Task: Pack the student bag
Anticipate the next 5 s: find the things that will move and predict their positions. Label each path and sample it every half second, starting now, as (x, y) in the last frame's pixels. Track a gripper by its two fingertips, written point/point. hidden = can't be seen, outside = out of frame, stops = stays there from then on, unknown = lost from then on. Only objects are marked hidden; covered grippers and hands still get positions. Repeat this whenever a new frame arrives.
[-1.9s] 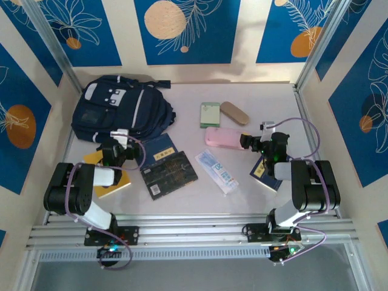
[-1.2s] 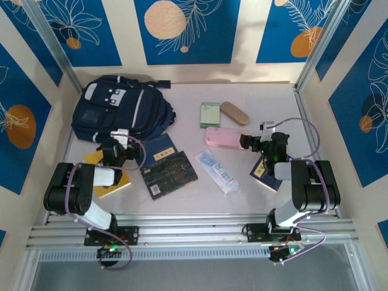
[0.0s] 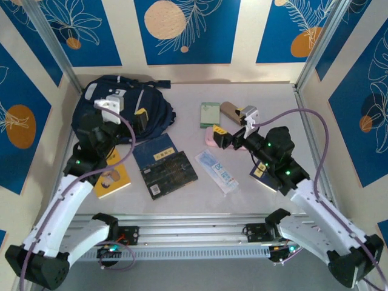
navy backpack: (123, 109) (123, 109) (123, 109) (124, 110) (124, 110) (128, 108) (140, 106) (166, 128) (182, 132) stops
robot's left gripper: (118, 105)/(143, 110) (118, 129)/(142, 128) (124, 114)/(143, 108) (137, 106)/(148, 101) (144, 106)/(146, 105) (142, 93)/(142, 93) (138, 77)/(138, 77) (174, 107)/(174, 107) (203, 117)/(205, 116) (180, 113)/(189, 109) (145, 129)/(154, 125)
robot's right gripper: (216, 125)/(236, 110) (236, 131)/(258, 127) (211, 139)/(228, 139) (192, 145)/(204, 145) (187, 149)/(197, 150) (190, 145)/(200, 145) (199, 145)/(210, 143) (199, 172)/(207, 167) (205, 169)/(214, 165) (192, 175)/(201, 173) (187, 172)/(198, 171)

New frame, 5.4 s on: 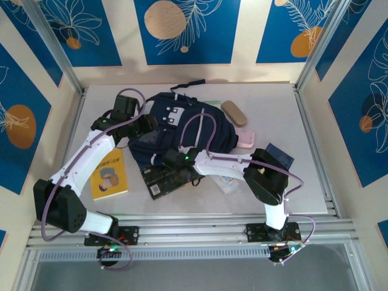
navy backpack: (182, 132) (182, 132) (182, 132) (182, 132) (179, 132) (176, 132) (173, 132) (175, 130) (179, 129) (178, 131) (176, 132)
small green notebook: (211, 113) (211, 113) (211, 113) (211, 113) (211, 113) (211, 113) (211, 113) (213, 113) (221, 115) (226, 117) (226, 117)
robot's left gripper: (144, 128)/(153, 124) (145, 129)/(153, 125) (145, 128)/(153, 124) (146, 158)/(157, 149) (153, 169)/(160, 158) (155, 161)/(155, 161) (147, 158)/(147, 158) (147, 155)/(147, 155) (139, 120)/(145, 113) (132, 166)/(140, 155) (140, 170)/(146, 158)
robot's right gripper: (188, 173)/(197, 171) (187, 171)/(192, 169) (192, 171)/(194, 170) (191, 171)/(192, 171) (183, 172)/(184, 172) (183, 174)/(185, 175) (198, 171)/(199, 171) (212, 161)/(213, 161) (190, 157)/(191, 157) (167, 170)/(168, 170) (161, 172)/(162, 172)

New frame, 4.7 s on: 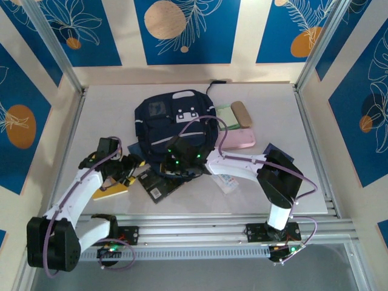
robot's left gripper: (135, 177)/(142, 164) (144, 169)/(150, 157) (154, 166)/(156, 163) (153, 164)/(153, 164) (153, 163)/(153, 163) (148, 162)/(148, 162) (146, 159)/(146, 159) stops
robot's right gripper: (163, 170)/(164, 170) (161, 172)/(162, 172) (162, 173)/(162, 173) (170, 173)/(170, 173) (186, 168)/(186, 168) (206, 162)/(206, 162) (186, 167)/(192, 166) (182, 169)/(189, 166) (182, 170)/(183, 170) (185, 167)/(185, 167) (188, 165)/(188, 165)

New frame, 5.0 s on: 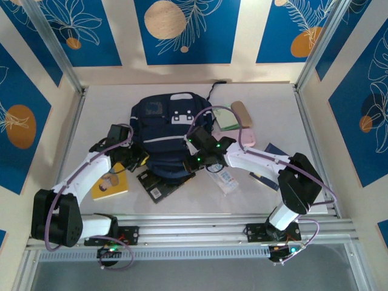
robot's right gripper: (188, 165)/(188, 165) (197, 165)/(197, 165) (186, 175)/(192, 172) (187, 175)/(191, 169) (181, 171)/(184, 167) (179, 170)/(181, 166) (180, 171)/(183, 167) (182, 171)/(184, 168) (181, 170)/(181, 170) (186, 170)/(186, 170) (181, 170)/(182, 170)

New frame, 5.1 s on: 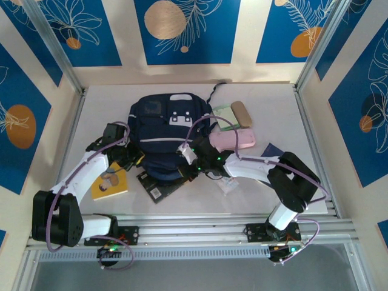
navy backpack: (169, 135) (169, 135) (169, 135) (168, 135) (166, 136) (164, 137) (162, 137) (161, 136) (160, 135) stops
robot's left gripper: (142, 157)/(142, 157) (141, 157)/(141, 157) (140, 157)/(140, 157) (141, 157)/(141, 157) (123, 142)/(131, 131) (134, 172)/(141, 161) (144, 173)/(149, 163) (146, 167)/(146, 167) (143, 161)/(143, 161) (138, 159)/(138, 159) (137, 157)/(137, 157)
robot's right gripper: (181, 171)/(181, 171) (179, 170)/(179, 170) (186, 170)/(186, 170) (192, 166)/(192, 166) (173, 157)/(173, 157) (161, 171)/(161, 171) (161, 172)/(161, 172) (165, 174)/(165, 174) (169, 167)/(169, 167) (182, 164)/(182, 164) (194, 152)/(194, 152)

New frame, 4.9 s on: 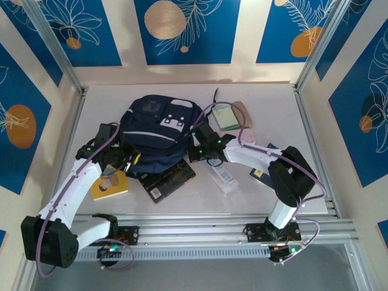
navy backpack: (158, 133) (156, 130) (161, 121) (167, 112) stops
yellow book: (108, 173) (108, 173) (108, 173) (108, 173) (108, 173) (108, 173) (108, 173) (110, 173) (116, 169) (119, 167) (121, 167)
robot's left gripper: (137, 157)/(137, 157) (138, 154)/(138, 154) (150, 132)/(150, 132) (177, 132)/(180, 128) (145, 128)/(161, 121) (90, 170)/(105, 152) (93, 174)/(105, 157) (100, 177)/(107, 162) (108, 173)/(114, 159) (113, 171)/(118, 158) (113, 170)/(119, 157)
robot's right gripper: (191, 154)/(191, 154) (194, 137)/(195, 137) (182, 112)/(194, 111) (206, 108)/(218, 107) (222, 120)/(233, 122) (161, 161)/(172, 158) (123, 169)/(135, 168) (121, 168)/(133, 167) (120, 171)/(133, 170) (114, 169)/(125, 172) (121, 171)/(133, 170)

